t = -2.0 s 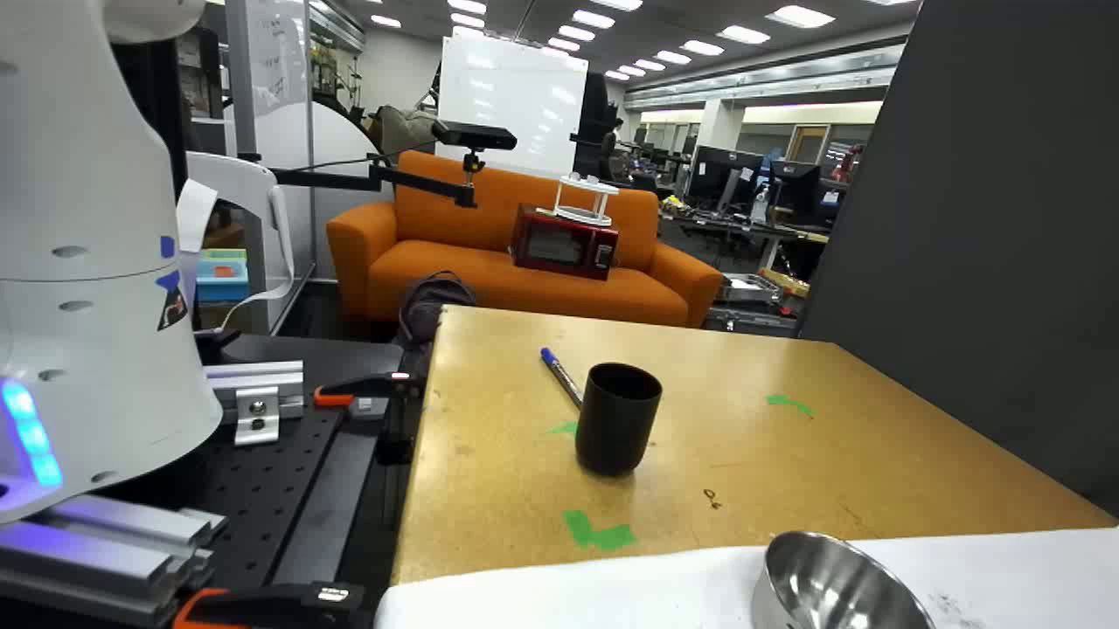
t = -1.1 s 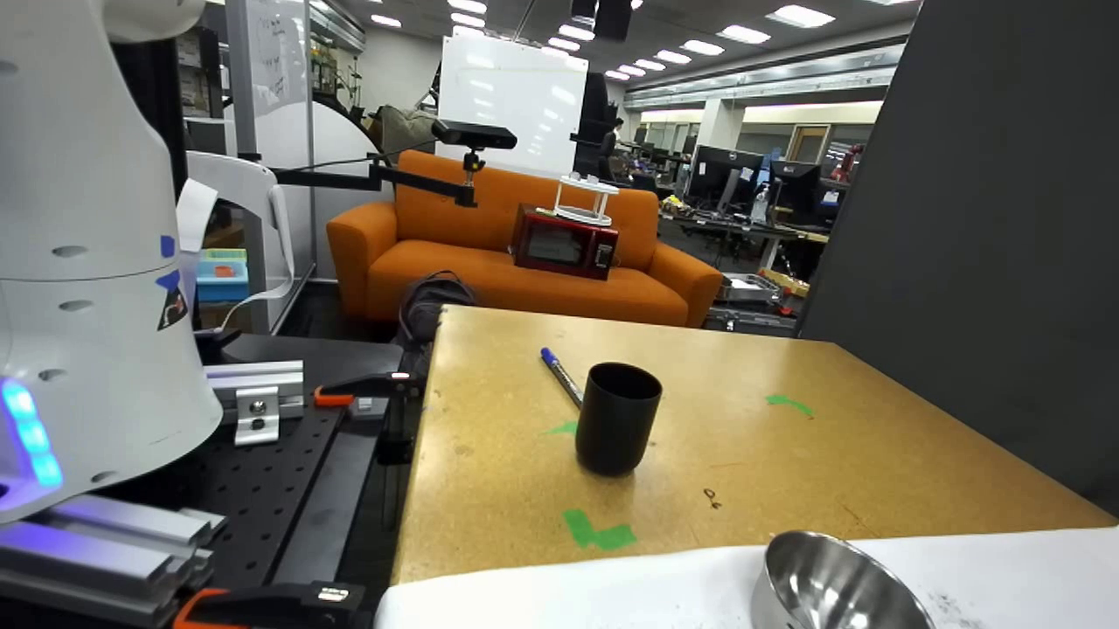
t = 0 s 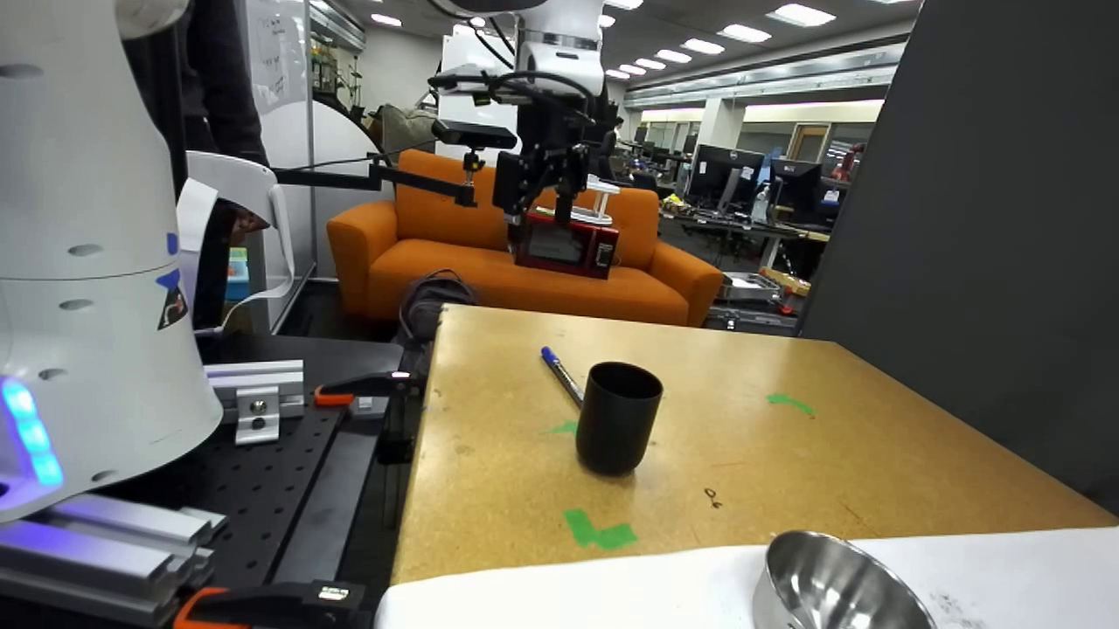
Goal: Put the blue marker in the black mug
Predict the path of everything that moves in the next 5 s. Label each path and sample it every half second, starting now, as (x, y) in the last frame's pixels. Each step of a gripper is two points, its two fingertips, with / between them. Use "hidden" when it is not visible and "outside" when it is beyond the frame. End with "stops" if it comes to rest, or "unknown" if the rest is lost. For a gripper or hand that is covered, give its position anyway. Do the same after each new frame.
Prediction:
blue-capped marker: (566, 384) (566, 384) (566, 384) (566, 384) (566, 384) (566, 384) (567, 384) (573, 383) (583, 345) (602, 305) (626, 298)
gripper: (521, 242)/(560, 226) (527, 254)/(572, 239) (524, 256)/(572, 242) (526, 277)/(577, 268) (539, 323)/(587, 316) (535, 354)/(584, 346) (537, 364)/(575, 357) (552, 362)/(564, 359) (562, 334)/(571, 332) (585, 262)/(594, 260) (627, 253)/(638, 250)

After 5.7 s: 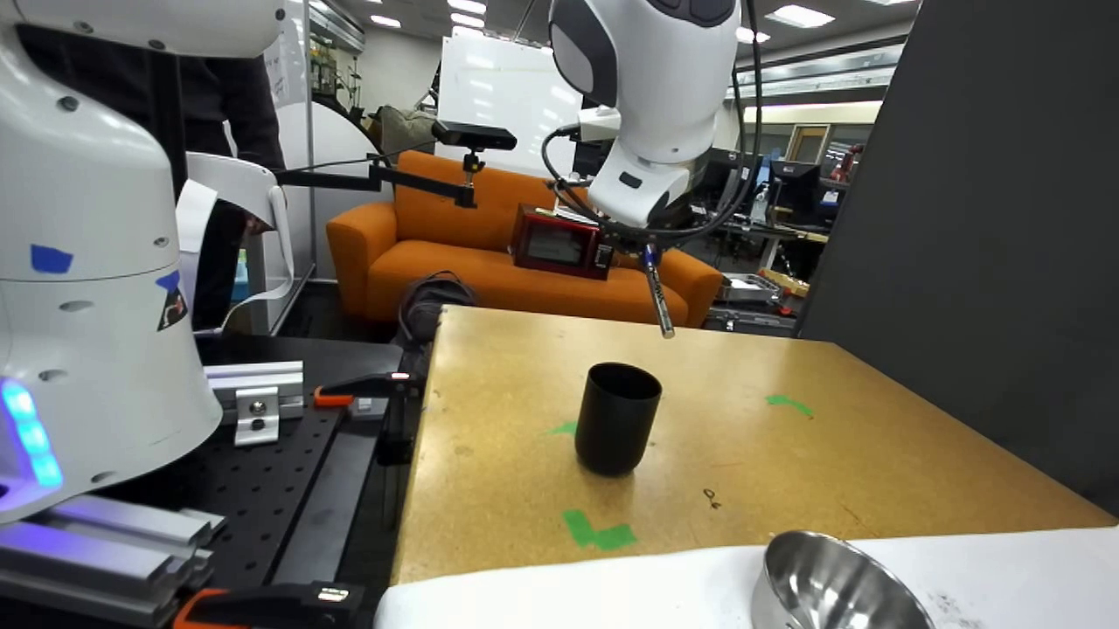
blue-capped marker: (657, 290) (656, 292) (659, 293) (665, 297) (670, 307) (656, 314) (646, 308) (643, 304) (637, 332) (631, 370) (631, 370)
gripper: (642, 264)/(654, 262) (638, 265)/(651, 263) (641, 265)/(653, 263) (653, 266)/(666, 265) (667, 269)/(682, 270) (659, 279)/(673, 281) (654, 261)/(669, 264) (649, 252)/(664, 255) (643, 268)/(662, 271) (625, 268)/(684, 278) (648, 286)/(728, 287)

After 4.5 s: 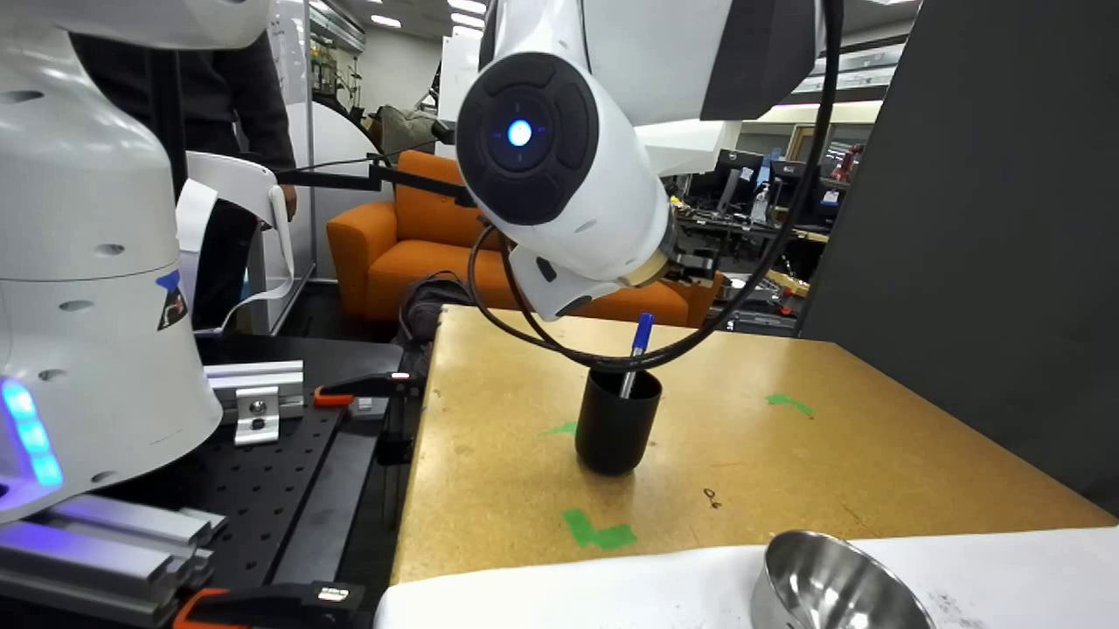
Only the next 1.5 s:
gripper: (626, 268)/(682, 278) (646, 285)/(725, 288) (642, 300)/(721, 301) (676, 310)/(760, 311)

